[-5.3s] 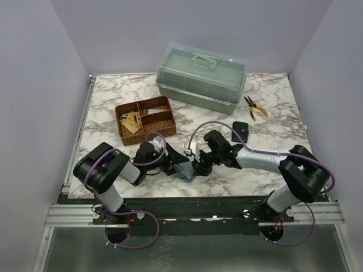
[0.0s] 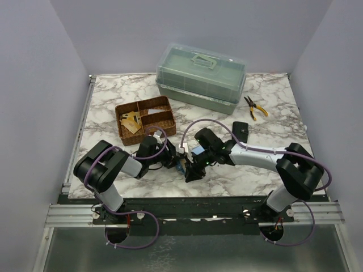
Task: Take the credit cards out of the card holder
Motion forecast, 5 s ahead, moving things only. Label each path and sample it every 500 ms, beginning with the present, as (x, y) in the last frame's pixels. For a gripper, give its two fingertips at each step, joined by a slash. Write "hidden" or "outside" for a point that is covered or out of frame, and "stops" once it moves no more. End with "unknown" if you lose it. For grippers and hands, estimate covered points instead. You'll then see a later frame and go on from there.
robot's left gripper: (183, 160)/(187, 155) (183, 160)/(188, 155) (177, 157)/(182, 152) (169, 156)/(174, 151) (176, 161)/(181, 155) (183, 163)/(187, 158) (183, 162)/(187, 157) (181, 164)/(186, 159) (182, 164)/(186, 160) (184, 163)/(188, 159) (185, 162)/(190, 158)
robot's right gripper: (186, 181)/(185, 177) (188, 169)/(189, 164) (193, 161)/(197, 155) (191, 165)/(195, 162) (192, 164)/(194, 163) (192, 164)/(194, 163) (192, 164)/(194, 164) (193, 163)/(196, 163) (193, 163)/(196, 163) (195, 163)/(196, 163) (197, 162)/(197, 163)

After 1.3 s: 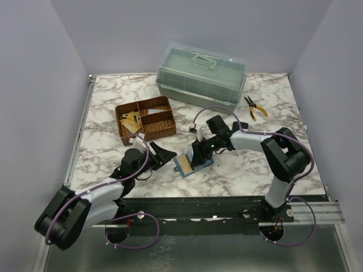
robot's left gripper: (170, 158)/(176, 153) (170, 161)/(175, 155) (182, 163)/(186, 158) (184, 162)/(188, 158) (181, 164)/(186, 158) (182, 164)/(186, 160) (184, 163)/(188, 159) (185, 162)/(189, 158) (180, 163)/(187, 156) (179, 159)/(185, 154) (182, 157)/(186, 152)
robot's right gripper: (191, 166)/(194, 161) (191, 165)/(194, 163) (192, 164)/(194, 163) (192, 164)/(194, 164) (193, 163)/(196, 163) (193, 163)/(196, 163) (194, 163)/(196, 163) (195, 163)/(197, 163) (197, 161)/(197, 161) stops

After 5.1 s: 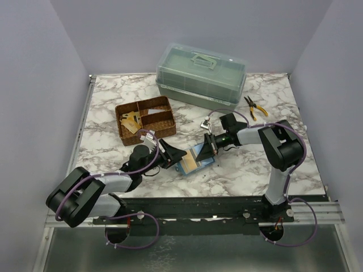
blue card holder: (195, 159) (195, 159) (196, 159) (195, 159) (195, 160) (195, 160) (195, 159) (197, 161) (197, 161) (193, 161) (190, 165)
gold card with black stripe: (191, 160) (191, 160) (192, 160) (191, 161) (191, 161) (191, 161) (191, 160) (194, 161) (195, 160) (198, 157) (200, 155)
gold card: hidden hidden hidden hidden hidden hidden hidden (189, 165) (187, 165) (183, 166) (180, 170)
robot's left gripper: (182, 157)/(186, 152) (183, 159)/(187, 153) (187, 156)/(189, 153) (189, 156)/(189, 156) (187, 158)/(187, 158) (184, 160)/(184, 160) (187, 157)/(187, 157) (192, 158)/(192, 158) (190, 158)/(190, 158) (186, 158)/(186, 158) (185, 160)/(185, 160)
robot's right gripper: (197, 160)/(197, 160) (197, 160)/(197, 160) (197, 160)/(197, 160) (197, 160)/(197, 160) (197, 160)/(197, 160) (199, 158)/(199, 158) (198, 158)/(198, 159) (199, 159)/(198, 159) (198, 160)/(198, 160) (200, 158)/(200, 158) (203, 154)/(203, 154)

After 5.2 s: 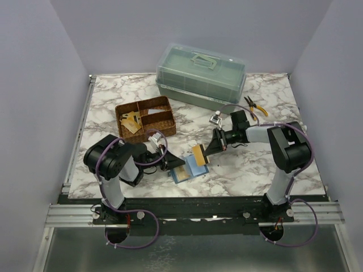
blue card holder: (189, 168) (184, 169) (180, 168) (177, 167) (176, 167) (175, 167) (181, 163) (189, 163) stops
gold card with black stripe: (200, 155) (196, 125) (156, 113) (139, 111) (133, 116) (131, 122) stops
gold card: (180, 172) (177, 175) (174, 174) (173, 173) (171, 173) (170, 174) (176, 168) (182, 166) stops
robot's left gripper: (185, 161)/(185, 161) (180, 163)/(180, 163) (176, 163)/(176, 163) (174, 161)/(174, 161) (173, 160)/(173, 160) (172, 164)/(172, 164) (184, 156)/(184, 156) (195, 155)/(196, 155) (194, 157)/(198, 154) (190, 154)/(194, 150) (177, 155)/(187, 147)
robot's right gripper: (204, 154)/(204, 154) (200, 127)/(200, 127) (158, 112)/(158, 112) (138, 111)/(138, 111) (130, 118)/(136, 112) (153, 112)/(157, 95) (190, 159)/(188, 143) (204, 155)/(203, 146) (199, 164)/(198, 160) (198, 169)/(198, 165) (193, 166)/(194, 163)

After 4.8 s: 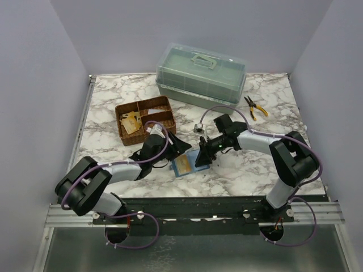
gold card: (183, 165) (183, 164) (183, 164) (183, 164) (183, 164) (185, 164) (187, 163) (188, 161) (189, 159) stops
robot's left gripper: (184, 150)/(190, 146) (174, 159)/(182, 150) (176, 163)/(183, 156) (176, 165)/(182, 158) (175, 166)/(182, 158) (177, 165)/(183, 159) (180, 164)/(184, 161) (182, 164)/(185, 161) (181, 160)/(188, 153) (183, 157)/(187, 153) (183, 158)/(185, 156)
robot's right gripper: (195, 166)/(196, 162) (191, 164)/(192, 162) (190, 163)/(191, 162) (189, 164)/(191, 163) (189, 164)/(192, 164) (189, 164)/(191, 164) (190, 164)/(191, 164) (192, 164)/(192, 164) (193, 159)/(193, 159) stops

